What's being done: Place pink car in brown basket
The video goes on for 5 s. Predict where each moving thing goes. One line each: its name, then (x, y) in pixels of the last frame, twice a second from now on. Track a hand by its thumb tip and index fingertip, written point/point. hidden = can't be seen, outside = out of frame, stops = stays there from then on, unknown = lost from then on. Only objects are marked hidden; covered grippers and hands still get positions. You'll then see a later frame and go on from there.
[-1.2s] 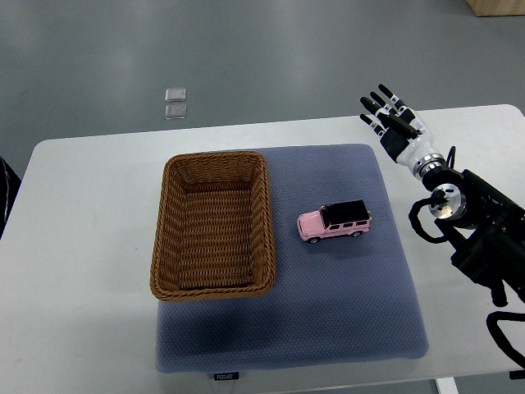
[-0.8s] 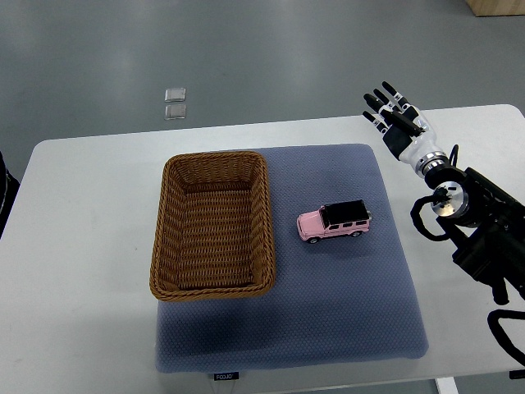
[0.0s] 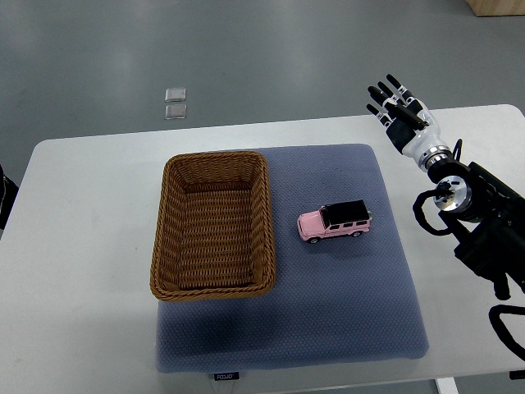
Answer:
pink toy car with black roof: (335, 222) (335, 222) (335, 222) (335, 222) (337, 223) (338, 223) (339, 216) (332, 174) (262, 150) (210, 217) (206, 232)
black and white robot hand: (388, 106)/(388, 76) (372, 141)/(358, 104) (356, 177)/(329, 133) (347, 203)/(312, 159) (349, 218)/(316, 182) (350, 232)/(320, 205) (347, 228)/(321, 203) (340, 186)/(313, 161) (275, 161)/(246, 134) (219, 228)/(191, 200) (220, 207)/(198, 171)

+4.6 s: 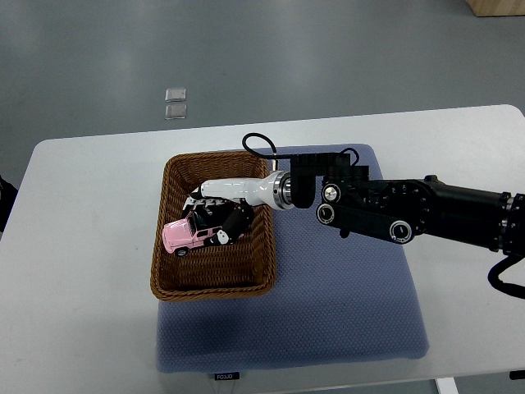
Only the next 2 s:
pink toy car with black roof: (203, 230) (207, 232) (211, 235) stops
black and white robot hand: (210, 241)/(183, 213) (223, 198)/(203, 160) (236, 155)/(222, 107) (275, 116)/(266, 65) (382, 98)/(376, 67)

